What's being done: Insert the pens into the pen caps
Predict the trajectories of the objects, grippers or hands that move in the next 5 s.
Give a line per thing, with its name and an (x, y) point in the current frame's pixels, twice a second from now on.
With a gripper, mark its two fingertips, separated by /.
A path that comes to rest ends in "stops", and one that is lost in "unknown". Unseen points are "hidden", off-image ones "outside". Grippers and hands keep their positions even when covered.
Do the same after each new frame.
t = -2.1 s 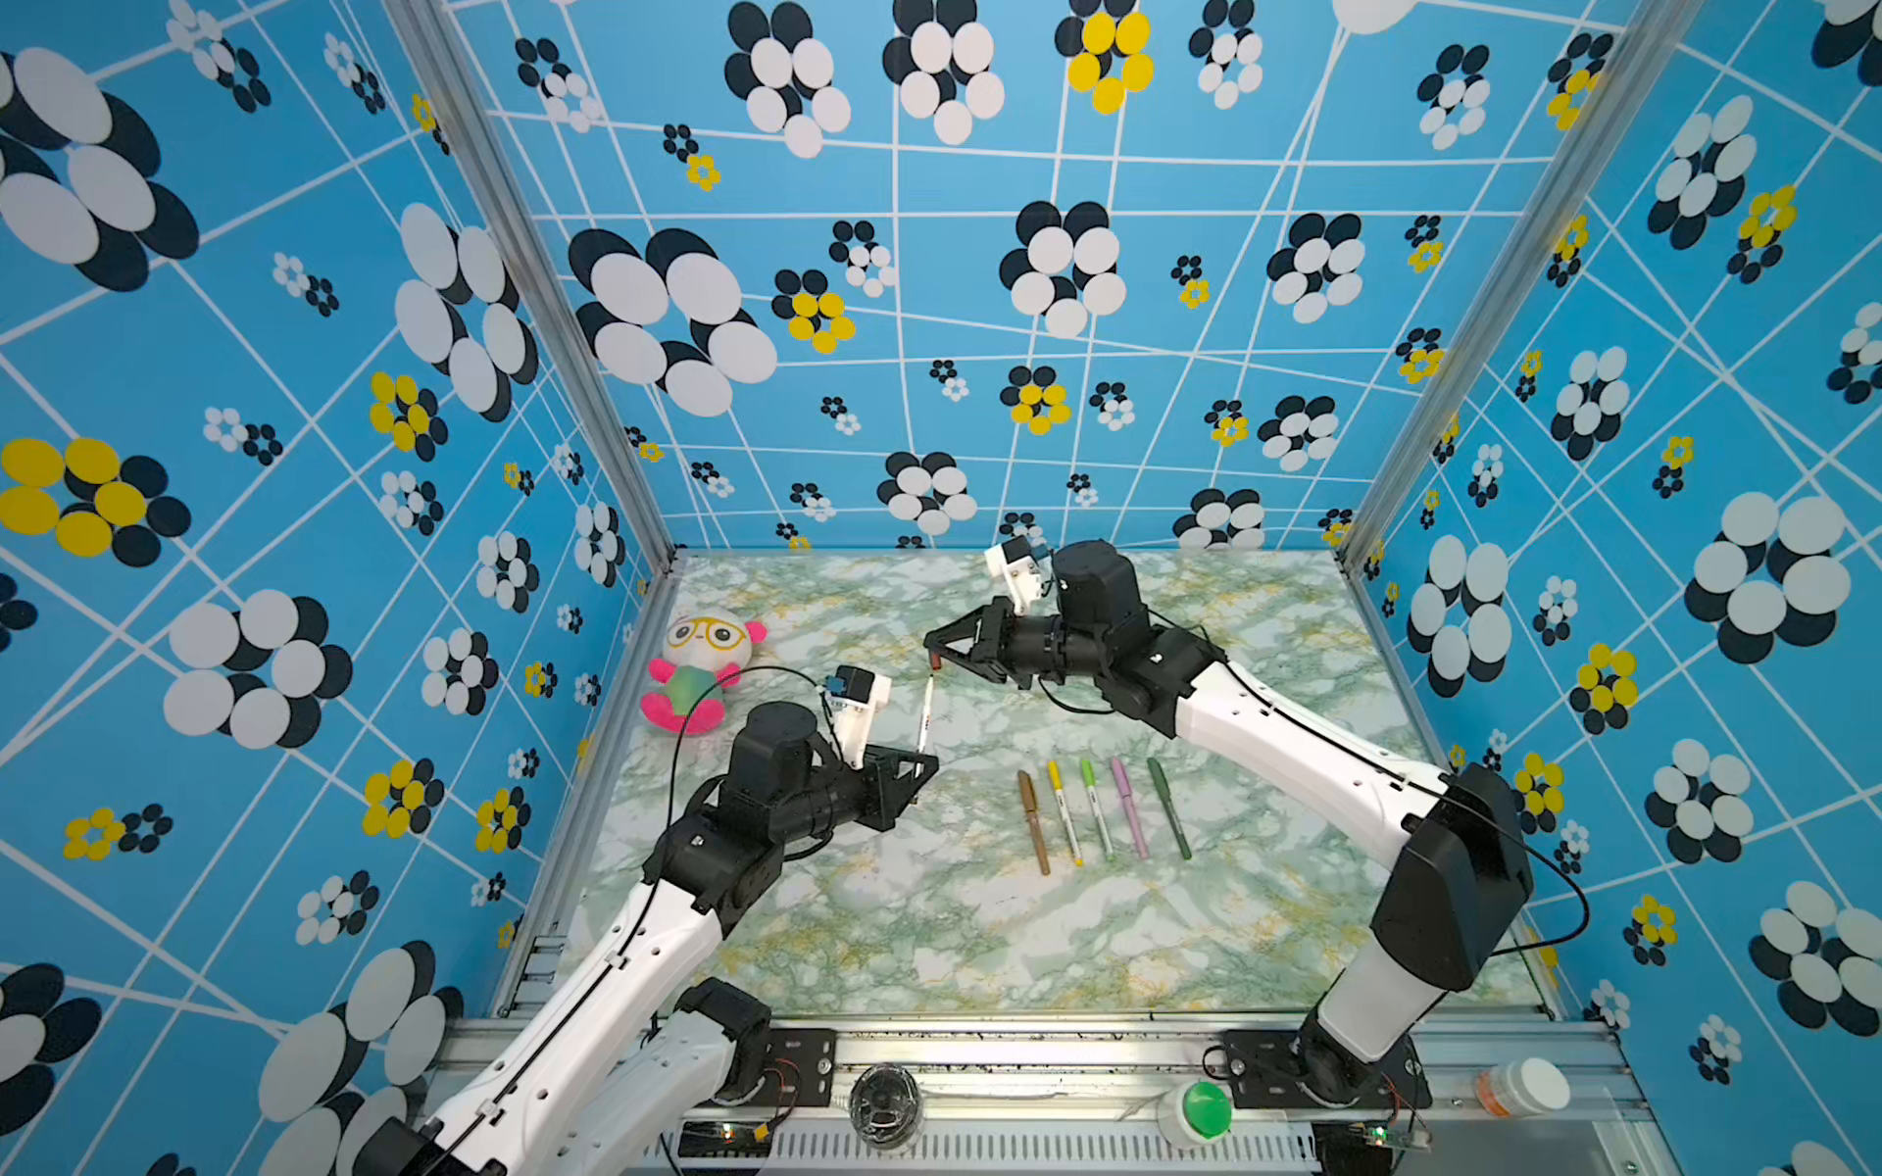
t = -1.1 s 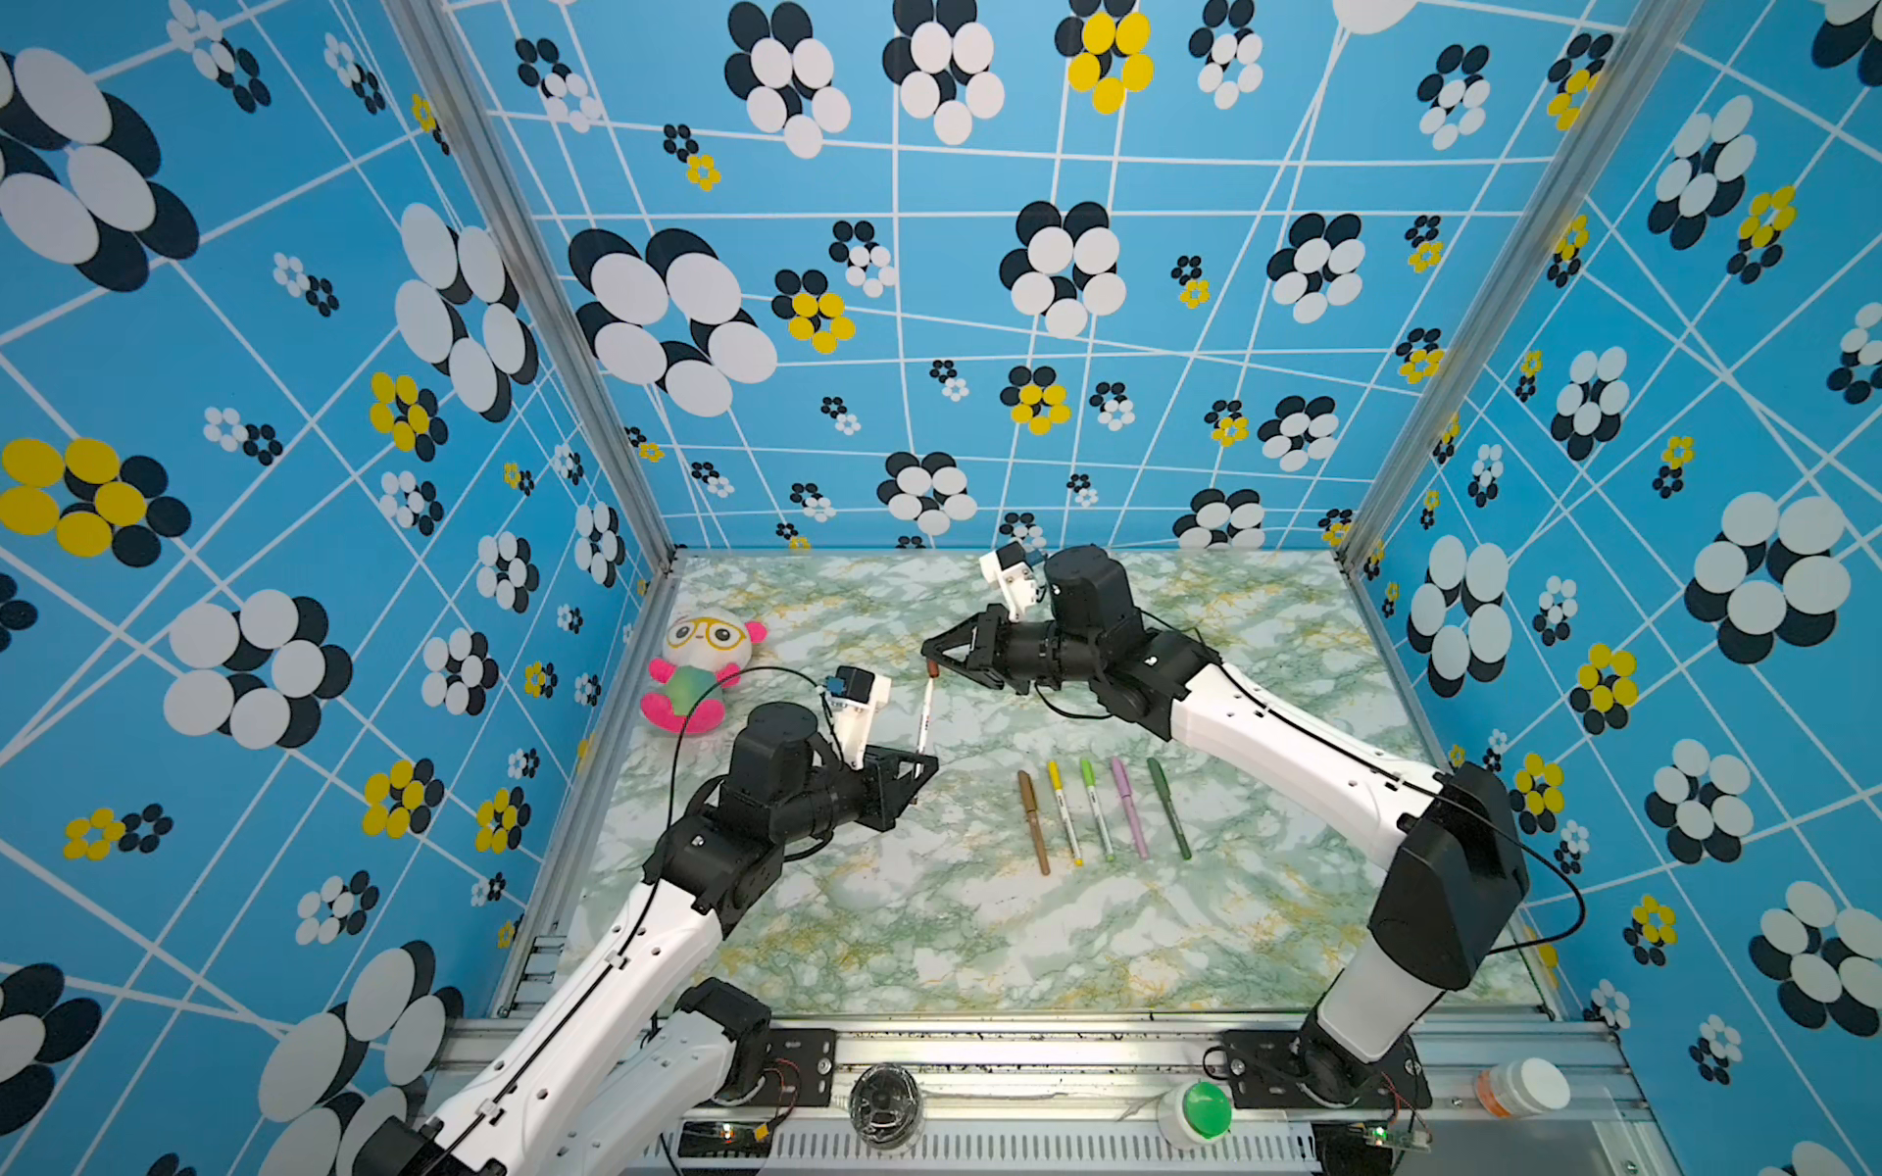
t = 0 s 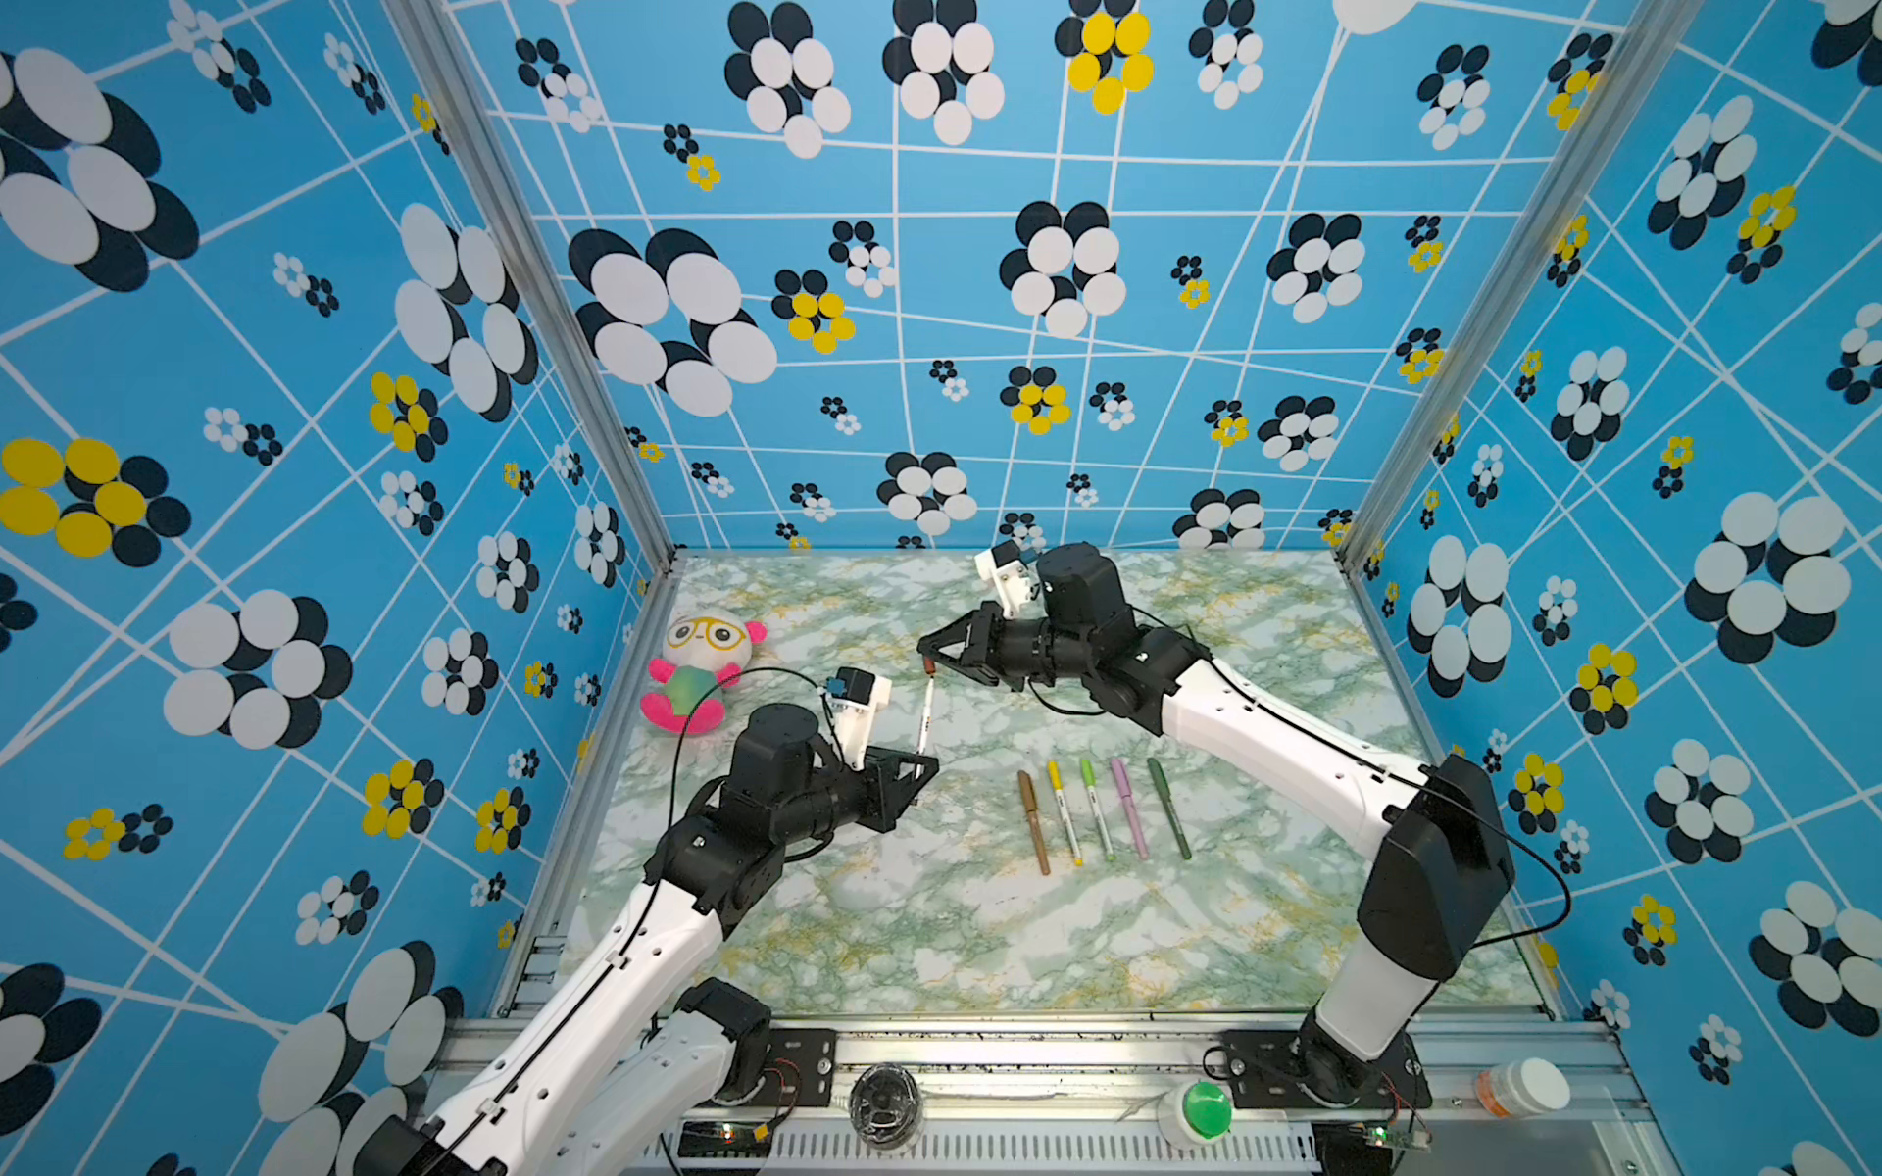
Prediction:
white pen: (926, 723) (926, 723) (926, 723) (926, 720) (925, 718) (924, 715) (918, 713) (913, 711) (914, 711) (914, 688) (924, 684)
robot's left gripper: (931, 764)/(937, 765) (932, 764)/(939, 766) (931, 763)/(938, 764) (931, 763)/(938, 764) (929, 763)/(936, 764) (933, 749)/(940, 748) (930, 730)/(937, 731) (916, 732)/(924, 733) (909, 728)/(918, 730) (916, 712)/(924, 714) (924, 705)/(932, 705)
robot's right gripper: (920, 645)/(924, 648) (919, 647)/(923, 649) (921, 644)/(925, 647) (922, 646)/(926, 649) (918, 658)/(922, 661) (915, 653)/(919, 655) (915, 649)/(919, 651) (917, 664)/(921, 665) (928, 675)/(933, 678) (948, 680)/(952, 681) (952, 684)/(973, 689)

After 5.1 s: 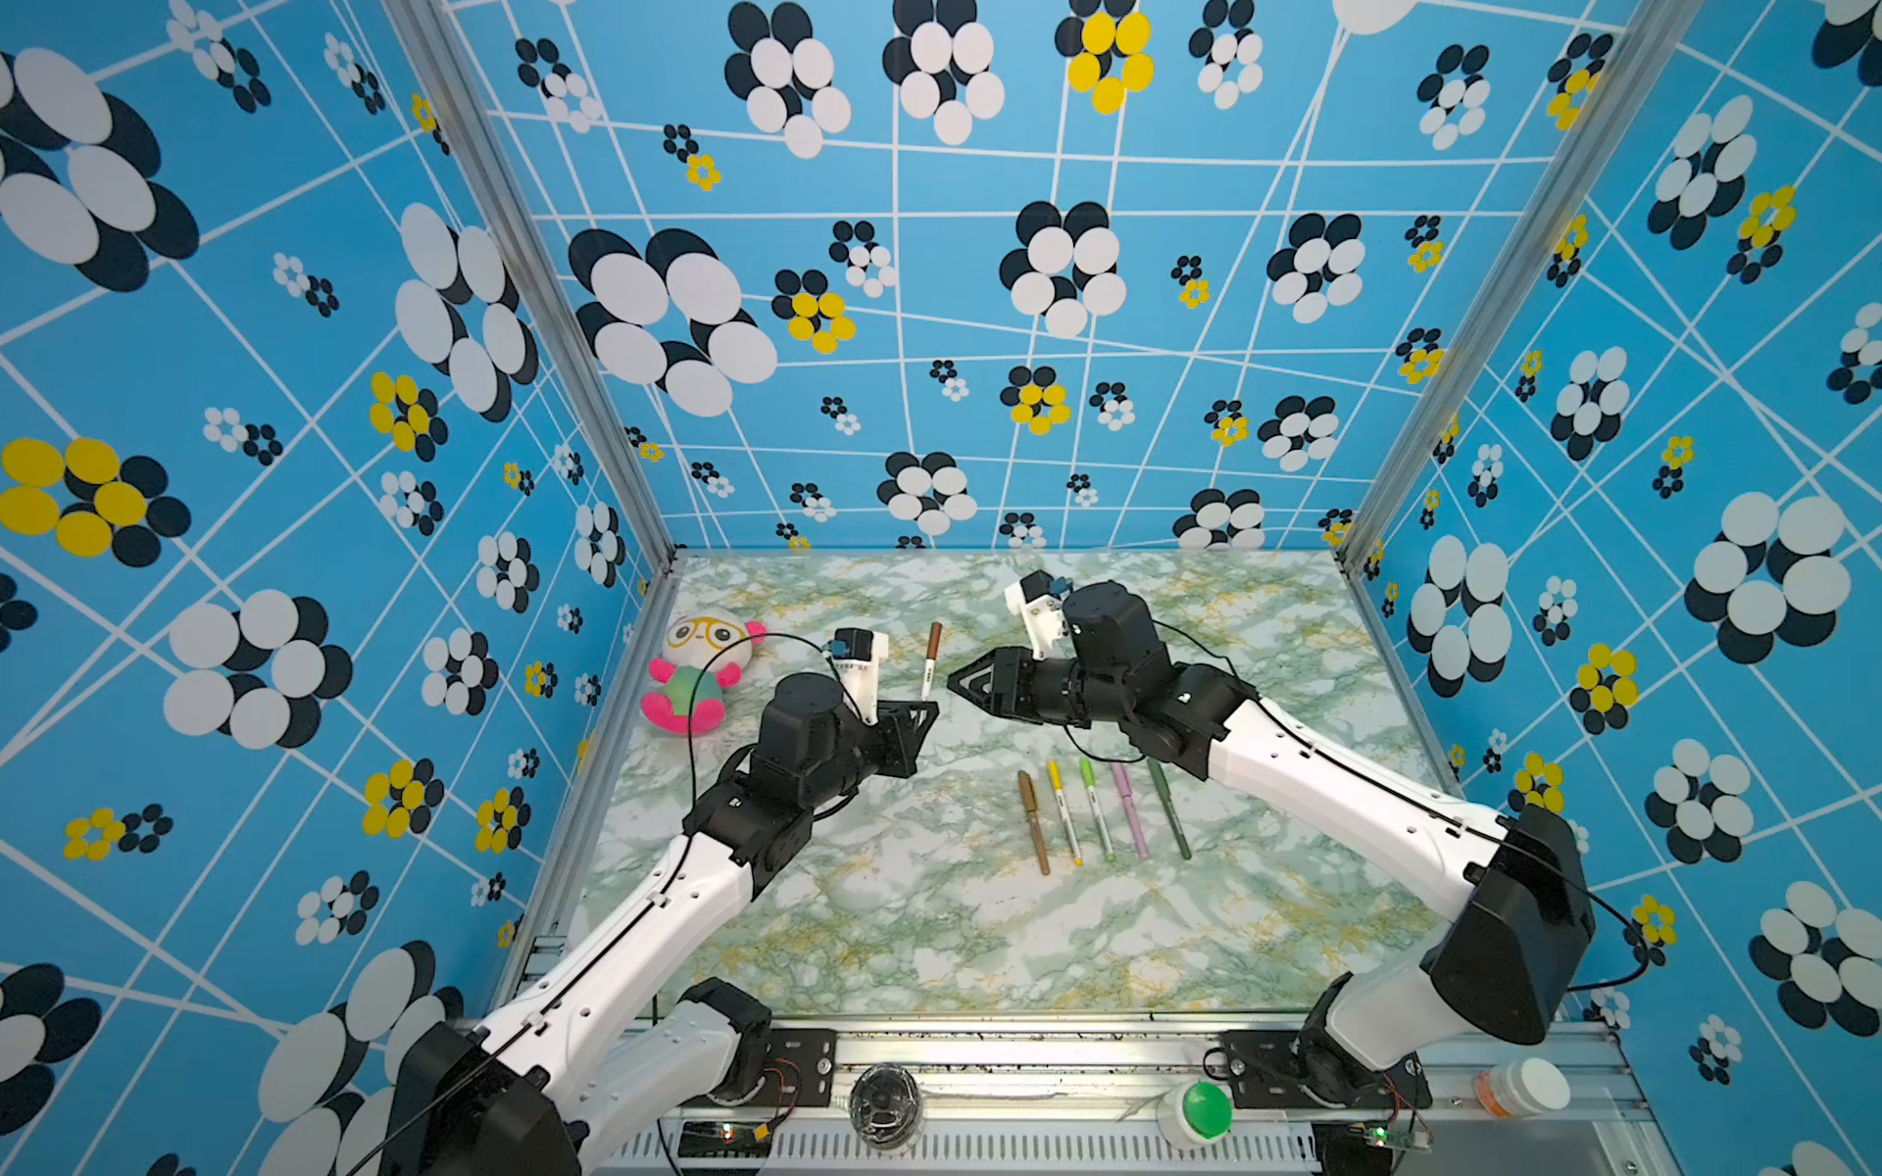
white pen: (926, 685) (932, 684) (938, 683) (953, 718) (982, 808) (990, 836) stops
brown pen cap: (935, 638) (941, 636) (946, 633) (957, 669) (976, 761) (982, 789) stops
robot's left gripper: (930, 708)/(937, 709) (942, 716)/(950, 717) (942, 711)/(949, 711) (909, 738)/(949, 747) (851, 733)/(918, 751) (851, 733)/(919, 749) (852, 734)/(920, 749) (843, 737)/(912, 749) (738, 716)/(820, 699) (703, 753)/(779, 738) (741, 717)/(812, 712)
robot's right gripper: (949, 681)/(970, 687) (928, 680)/(943, 683) (929, 681)/(933, 682) (953, 678)/(958, 679) (978, 792)/(984, 792) (978, 820)/(984, 820) (984, 825)/(990, 825) (981, 820)/(1001, 818) (1100, 661)/(1127, 662) (1267, 742)/(1309, 751) (1252, 726)/(1289, 731)

